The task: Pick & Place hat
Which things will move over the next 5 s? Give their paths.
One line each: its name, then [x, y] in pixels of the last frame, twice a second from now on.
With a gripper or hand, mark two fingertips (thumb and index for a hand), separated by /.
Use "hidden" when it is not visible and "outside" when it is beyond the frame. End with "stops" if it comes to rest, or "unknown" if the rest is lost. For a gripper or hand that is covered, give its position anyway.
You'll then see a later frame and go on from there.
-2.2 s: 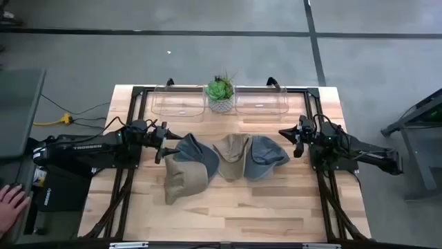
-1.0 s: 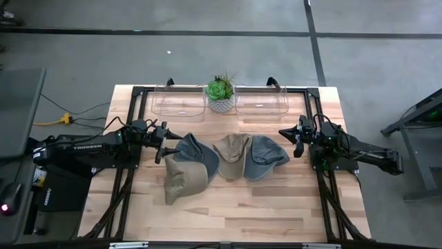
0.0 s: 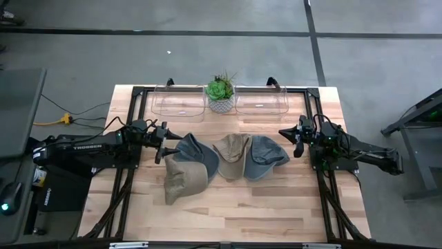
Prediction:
robot's left gripper: [182, 141]/[180, 151] [182, 141]/[180, 151] [182, 138]/[181, 149] [181, 134]/[182, 144] [181, 141]/[182, 146] [181, 142]/[182, 144] [181, 140]/[181, 143] [172, 137]/[173, 142] [175, 150]/[177, 157] [177, 166]/[181, 176] [181, 168]/[184, 179]

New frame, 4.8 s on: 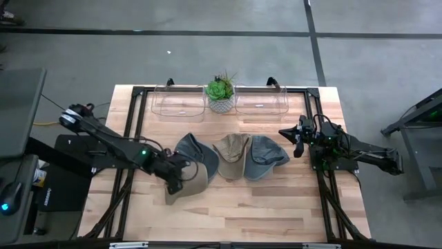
tan baseball cap: [184, 179] [184, 179] [185, 179] [186, 180] [188, 181] [187, 178] [186, 168] [187, 146] [184, 121] [181, 105] [180, 95]
robot's left gripper: [179, 169]/[183, 179] [181, 169]/[183, 180] [182, 171]/[183, 183] [184, 175]/[184, 176] [186, 176]/[186, 176] [183, 171]/[183, 171] [181, 161]/[181, 161] [181, 140]/[181, 140] [178, 111]/[178, 111] [176, 97]/[176, 97] [174, 85]/[174, 85]

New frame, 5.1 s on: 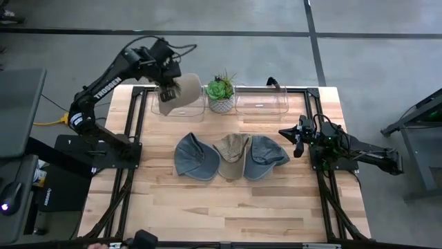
tan baseball cap: [180, 93] [177, 84] [180, 93] [180, 96] [182, 103] stops
human hand: [108, 248]/[104, 244] [110, 233]/[106, 226] [131, 225]/[122, 219] [147, 221]/[128, 217] [157, 230]/[140, 225] [157, 231]/[142, 226] [160, 230]/[143, 225] [157, 230]/[139, 227] [151, 232]/[134, 238] outside outside
robot's left gripper: [173, 84]/[173, 84] [171, 76]/[171, 76] [176, 84]/[176, 84] [176, 87]/[176, 87] [180, 98]/[180, 98] [181, 101]/[181, 101] [182, 102]/[182, 102] [181, 100]/[182, 105] [178, 90]/[181, 99] [188, 97]/[192, 101] [194, 103]/[194, 104]

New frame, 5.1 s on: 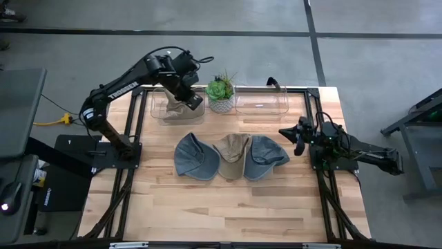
robot's left gripper: [193, 103]/[193, 103] [192, 108]/[192, 108] [190, 128]/[190, 128] [179, 137]/[179, 137] [177, 139]/[177, 139] [177, 139]/[177, 139] [177, 132]/[177, 132] [173, 134]/[173, 134] stops
robot's right gripper: [279, 131]/[279, 131] [277, 136]/[277, 135] [275, 131]/[275, 130] [268, 138]/[272, 137] [248, 150]/[256, 149] [242, 146]/[252, 145] [242, 142]/[253, 143] [240, 144]/[251, 147] [239, 143]/[250, 147] [237, 144]/[247, 147] [243, 147]/[243, 147]

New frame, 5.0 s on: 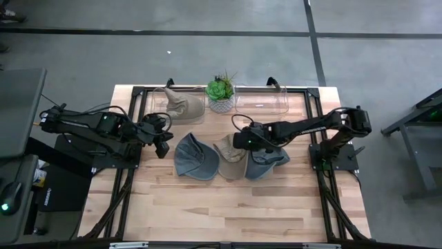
tan baseball cap: [233, 156] [234, 158] [240, 150] [241, 136] [241, 122] [242, 107] [240, 103] [239, 102] [238, 102] [237, 102] [235, 104]
robot's left gripper: [173, 135]/[173, 135] [173, 136]/[173, 136] [173, 139]/[173, 139] [179, 138]/[179, 138] [188, 123]/[189, 125] [201, 114]/[204, 110] [210, 106]/[211, 97] [221, 109]/[221, 99] [226, 103]/[225, 92] [225, 97]/[225, 96] [225, 96]/[225, 96]
robot's right gripper: [243, 147]/[243, 147] [242, 150]/[242, 150] [248, 143]/[249, 143] [248, 124]/[248, 124] [246, 109]/[246, 109] [243, 102]/[243, 102] [238, 100]/[238, 100] stops

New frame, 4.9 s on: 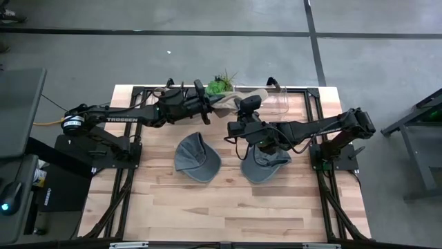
tan baseball cap: [237, 102] [229, 108] [225, 107] [219, 93] [201, 94] [186, 98] [183, 102] stops
robot's left gripper: [225, 96]/[225, 96] [225, 96]/[225, 96] [224, 92]/[224, 92] [217, 82]/[217, 82] [198, 82]/[198, 82] [183, 87]/[183, 87] [181, 93]/[181, 93] [181, 93]/[181, 93] [186, 96]/[186, 96] stops
robot's right gripper: [235, 100]/[236, 100] [234, 103]/[235, 99] [238, 105]/[243, 95] [250, 96]/[263, 86] [245, 100]/[257, 91] [241, 109]/[251, 99] [244, 113]/[253, 104] [243, 122]/[252, 113] stops

